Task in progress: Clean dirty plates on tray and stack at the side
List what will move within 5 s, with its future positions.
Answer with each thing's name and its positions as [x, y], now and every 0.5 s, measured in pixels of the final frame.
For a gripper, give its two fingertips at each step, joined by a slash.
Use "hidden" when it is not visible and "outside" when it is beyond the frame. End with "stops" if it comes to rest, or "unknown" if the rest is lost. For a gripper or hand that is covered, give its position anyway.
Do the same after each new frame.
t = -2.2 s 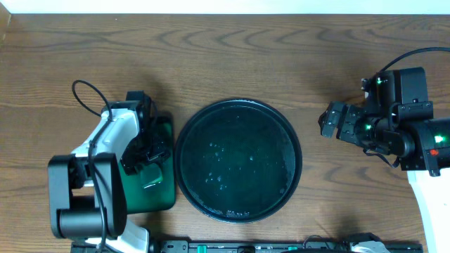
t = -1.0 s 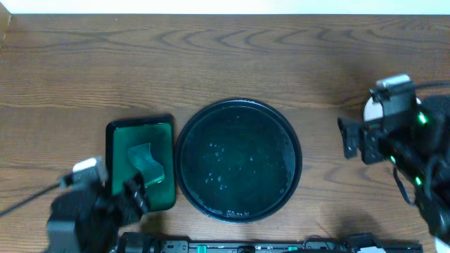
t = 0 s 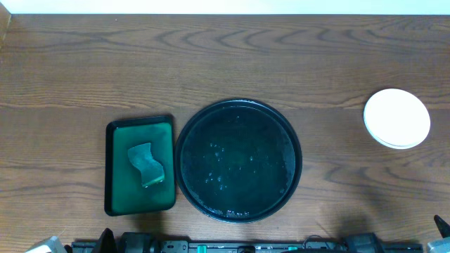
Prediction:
robot's right gripper: [375, 231]/[434, 217] [373, 235]/[431, 220] [374, 232]/[429, 224] [374, 232]/[430, 224] [361, 180]/[417, 169] [338, 169]/[389, 154] [325, 146]/[369, 134] [320, 143]/[360, 133] [316, 148]/[352, 141] stops

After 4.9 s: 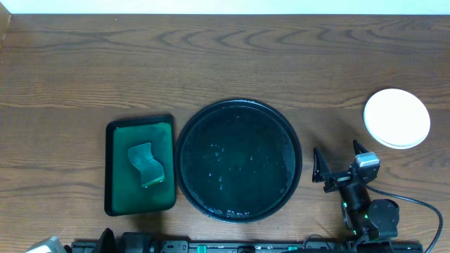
robot's left gripper: [68, 248]/[107, 231] [68, 248]/[107, 231] [54, 202]/[93, 187] [68, 166]/[101, 155] [89, 146]/[117, 137] [107, 141]/[128, 132] [112, 142]/[131, 133] [123, 149]/[148, 140] [124, 147]/[153, 142] stops

